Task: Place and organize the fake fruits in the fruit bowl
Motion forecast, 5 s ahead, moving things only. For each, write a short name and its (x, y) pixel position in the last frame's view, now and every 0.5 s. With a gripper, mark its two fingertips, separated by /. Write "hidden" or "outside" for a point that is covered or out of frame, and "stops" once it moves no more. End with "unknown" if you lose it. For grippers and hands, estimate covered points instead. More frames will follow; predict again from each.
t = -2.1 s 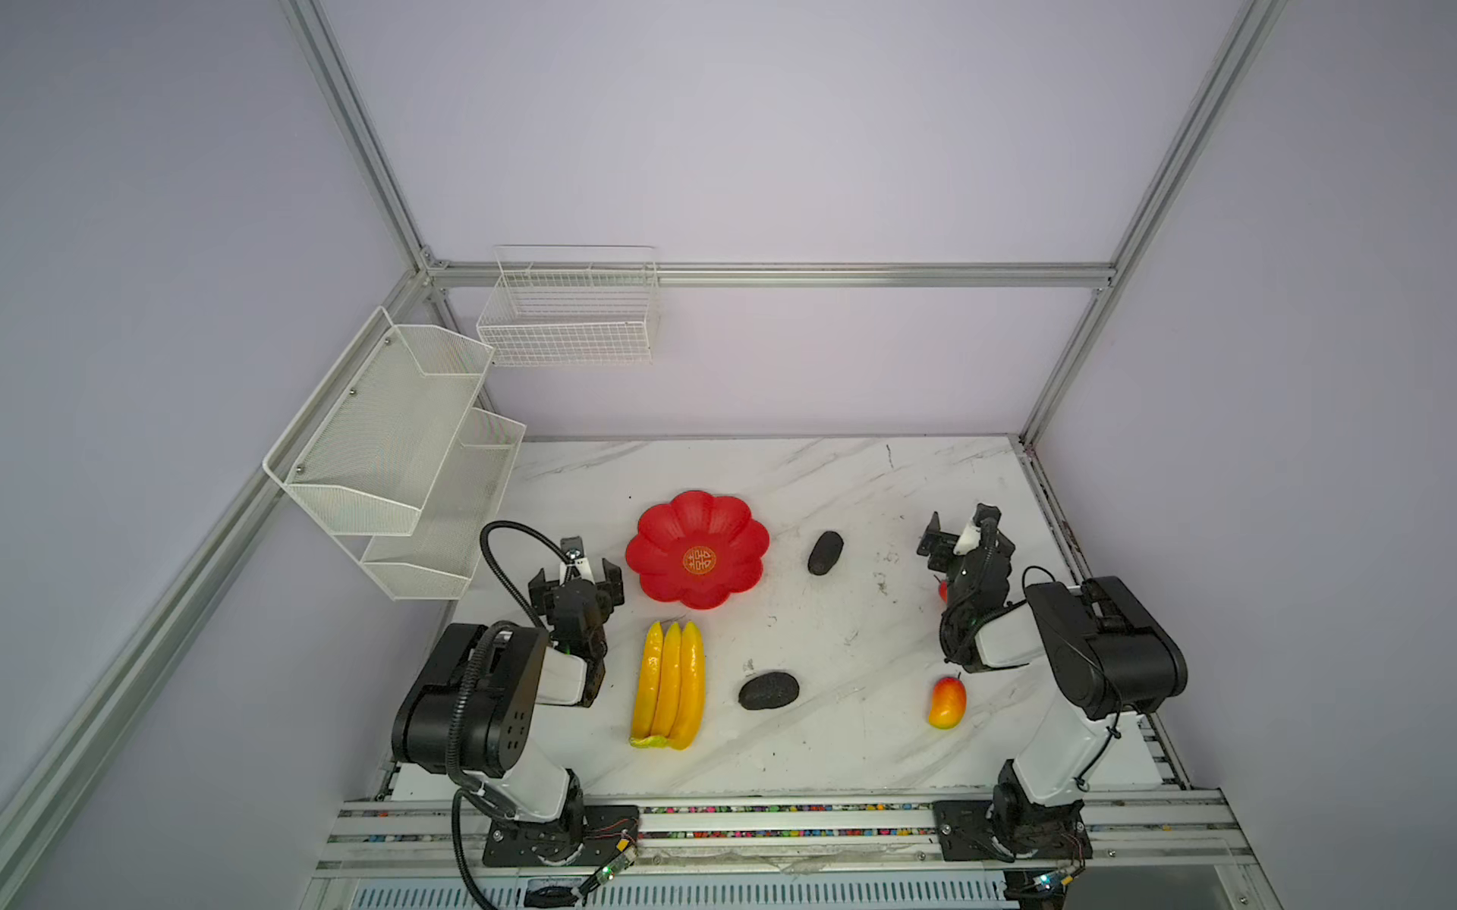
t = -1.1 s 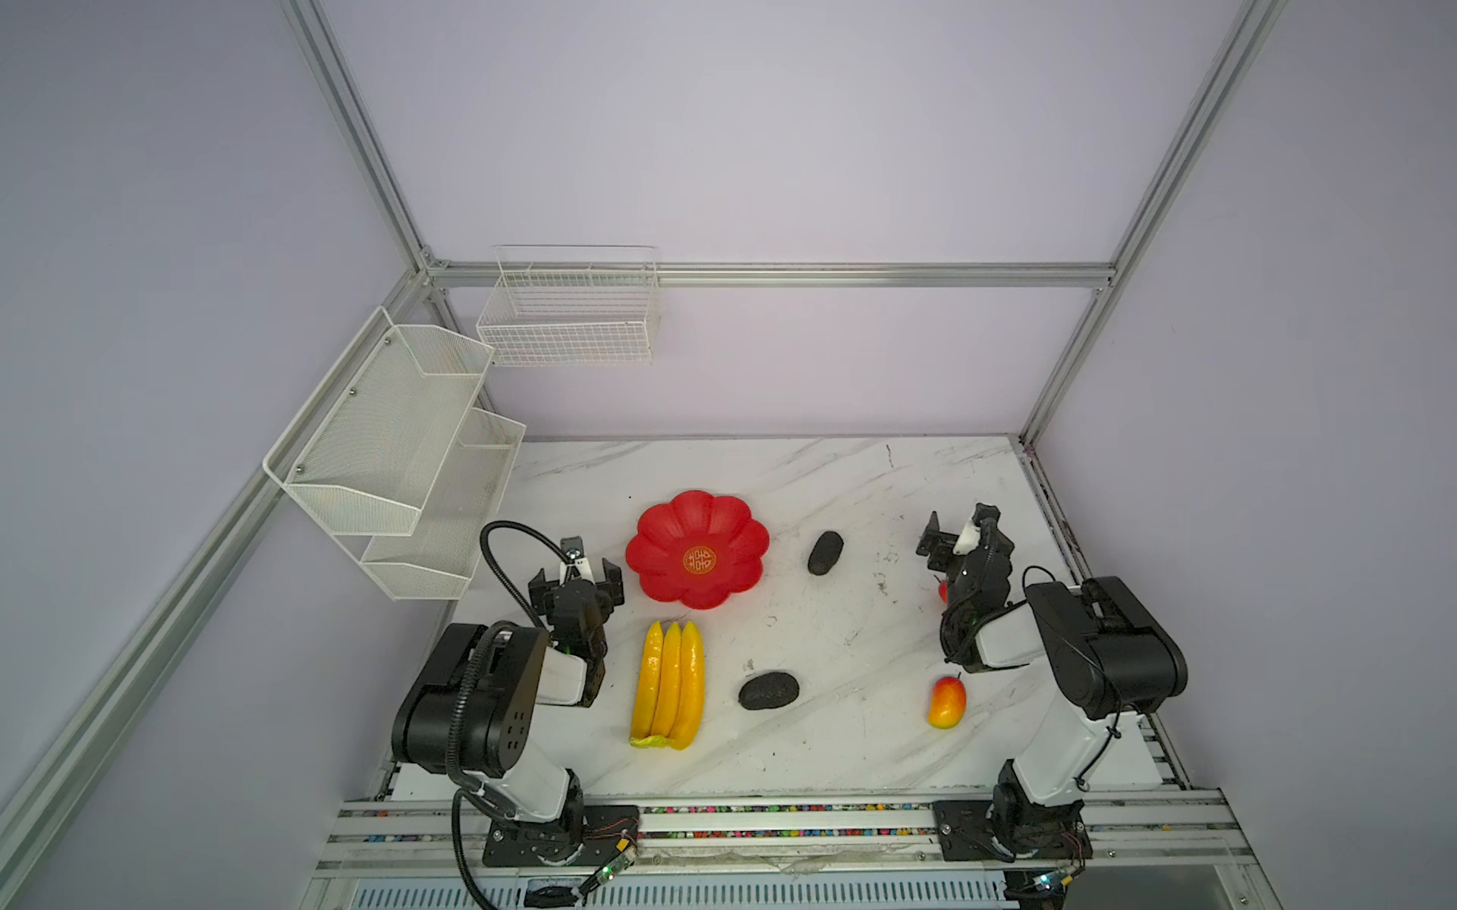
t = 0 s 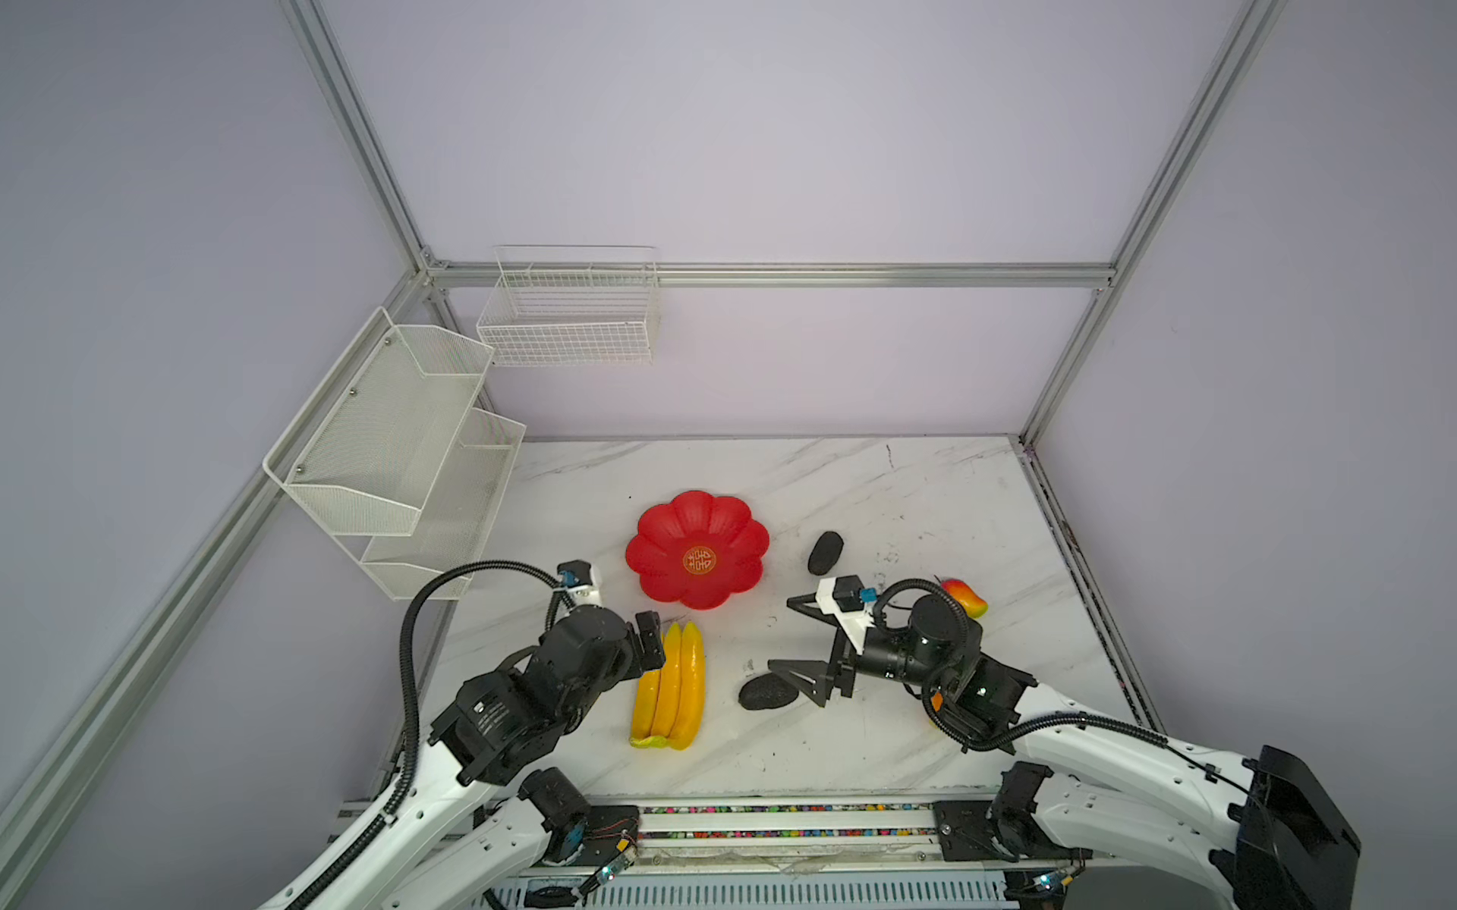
yellow banana bunch: (669, 682) (669, 682) (669, 682) (670, 683) (671, 685) (689, 689) (666, 698) (675, 585) (694, 549) stops
robot's left gripper: (590, 631)/(656, 617) (586, 737)/(634, 680) (611, 771)/(659, 717) (640, 764)/(674, 717) (633, 770)/(658, 735) (637, 758)/(647, 744) (611, 756)/(615, 751) (606, 644)/(611, 640) (650, 548)/(654, 547) (644, 547)/(648, 546) (637, 548)/(660, 544)
robot's right gripper: (769, 666)/(786, 606) (750, 701)/(762, 632) (746, 691)/(763, 625) (745, 690)/(763, 627) (743, 690)/(762, 627) (740, 691)/(759, 629) (741, 681)/(764, 621) (787, 604)/(826, 567) stops

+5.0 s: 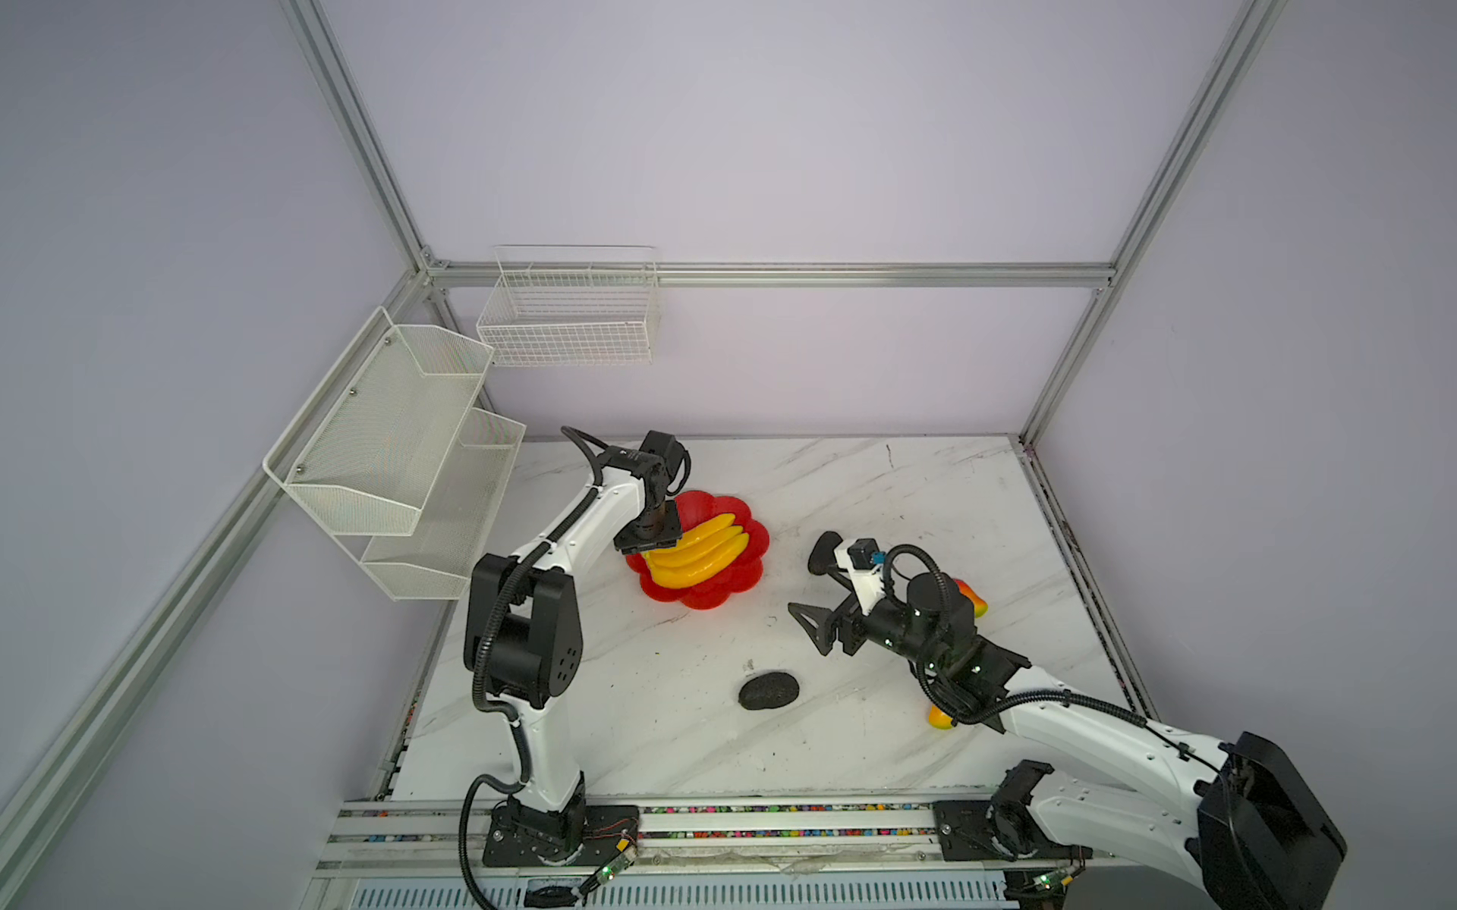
robot's left gripper: (636, 548)/(660, 544) (615, 524)/(665, 517) (700, 615)/(752, 648) (746, 651)/(787, 693) (751, 667)/(787, 708) (762, 673)/(780, 692) (732, 617)/(754, 632) (705, 564)/(727, 575) (702, 573)/(723, 585) (698, 571)/(725, 586) (705, 568)/(735, 586)
robot's right gripper: (790, 606)/(827, 570) (796, 598)/(834, 565) (806, 650)/(835, 621) (818, 676)/(838, 646) (826, 680)/(843, 646) (826, 680)/(843, 646) (817, 669)/(840, 642) (786, 642)/(815, 611) (790, 635)/(820, 602) (791, 632)/(822, 600) (801, 619)/(835, 591)

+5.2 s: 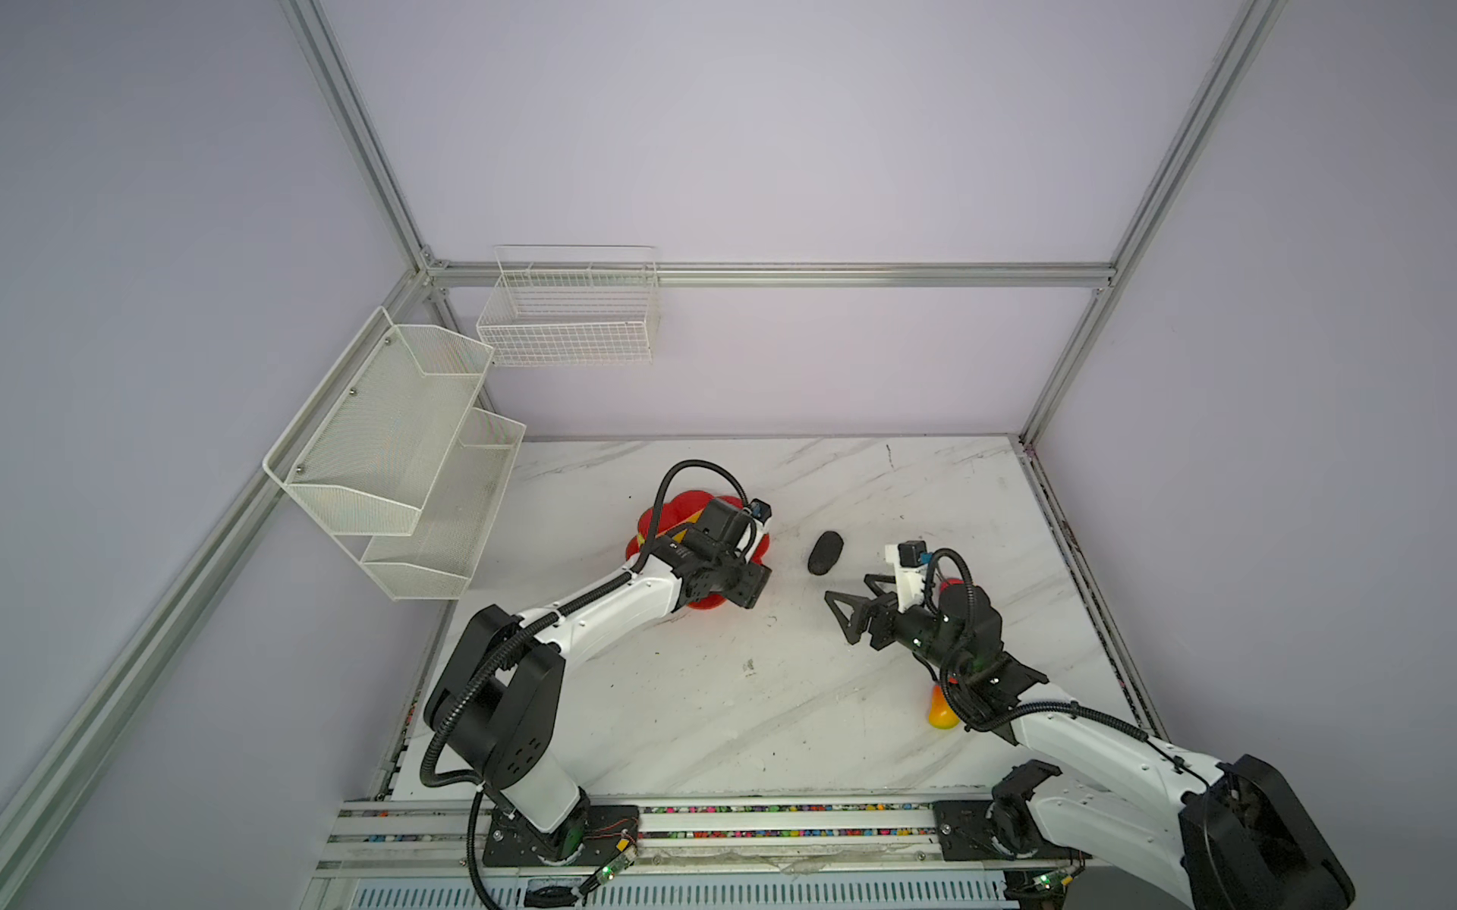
dark avocado: (824, 553) (824, 553) (824, 553) (824, 553) hidden hidden hidden (731, 566) stops
robot's left gripper: (734, 563)/(766, 582) (799, 548)/(830, 567) (812, 541)/(843, 559) (815, 544)/(835, 555) (753, 514)/(775, 524) (728, 552)/(750, 563) (721, 561)/(747, 575) (722, 539)/(756, 556) (756, 584)/(808, 621) (747, 649)/(795, 691) (738, 660)/(781, 708)
robot's right gripper: (827, 595)/(865, 580) (857, 582)/(892, 579) (857, 582)/(890, 579) (856, 584)/(888, 579) (851, 588)/(879, 580) (851, 593)/(877, 584) (849, 593)/(876, 584) (853, 590)/(881, 585) (934, 586)/(977, 621) (907, 626)/(959, 657) (920, 675)/(973, 697)

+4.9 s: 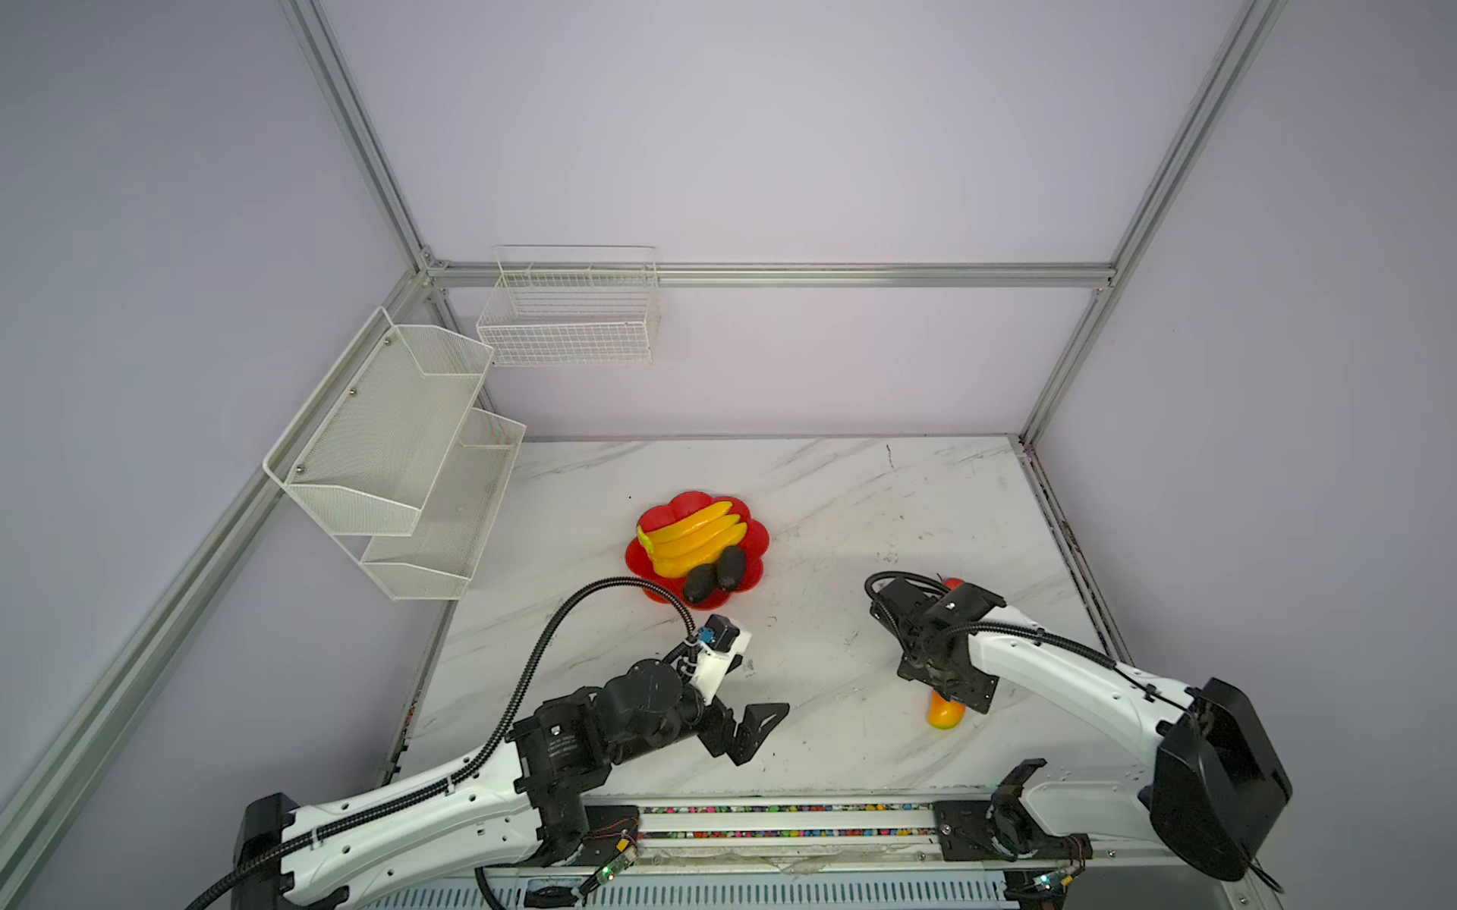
red-orange mango: (947, 701) (940, 701) (933, 695) (838, 622) (776, 573) hidden hidden hidden (690, 546) stops
robot's left gripper: (742, 661)/(786, 707) (715, 662)/(757, 711) (710, 662)/(755, 708) (672, 650)/(727, 687) (601, 619)/(669, 646) (602, 620)/(669, 647) (601, 620)/(668, 647) (650, 633)/(708, 675) stops
robot's right gripper: (925, 669)/(977, 693) (917, 686)/(964, 703) (918, 684)/(954, 696) (866, 644)/(895, 651) (694, 544)/(720, 543) (663, 540)/(687, 538) (661, 551)/(699, 546) (789, 505)/(837, 520) (949, 538)/(993, 573) (948, 563)/(984, 605) (947, 563)/(972, 609)

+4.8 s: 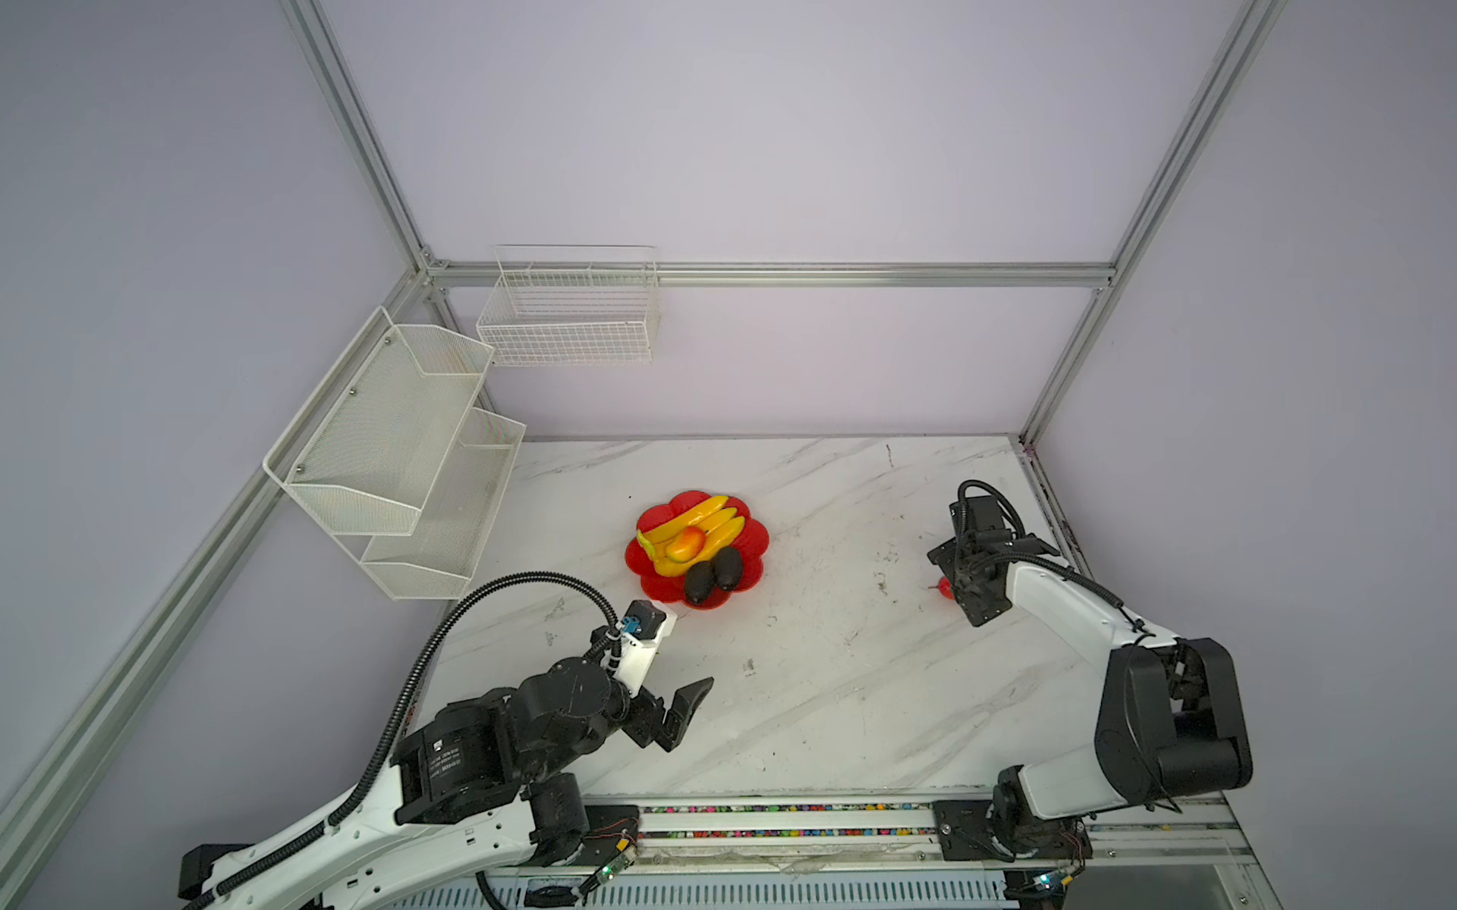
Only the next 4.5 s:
red-orange mango: (961, 589) (962, 589) (966, 589) hidden hidden hidden hidden hidden (749, 539) (749, 539)
robot's left gripper: (657, 637)/(712, 682) (657, 637)/(712, 682) (657, 637)/(712, 682) (654, 635)/(711, 680) (620, 622)/(683, 656) (616, 621)/(680, 653) (616, 621)/(680, 653) (616, 621)/(680, 653) (623, 612)/(690, 635) (539, 606)/(610, 592)
robot's right gripper: (947, 561)/(976, 606) (960, 565)/(981, 609) (955, 584)/(969, 610) (932, 546)/(949, 568) (738, 514)/(762, 526) (714, 525)/(737, 537) (706, 531)/(730, 544) (702, 529)/(732, 544) (758, 504)/(803, 525) (880, 530)/(928, 552)

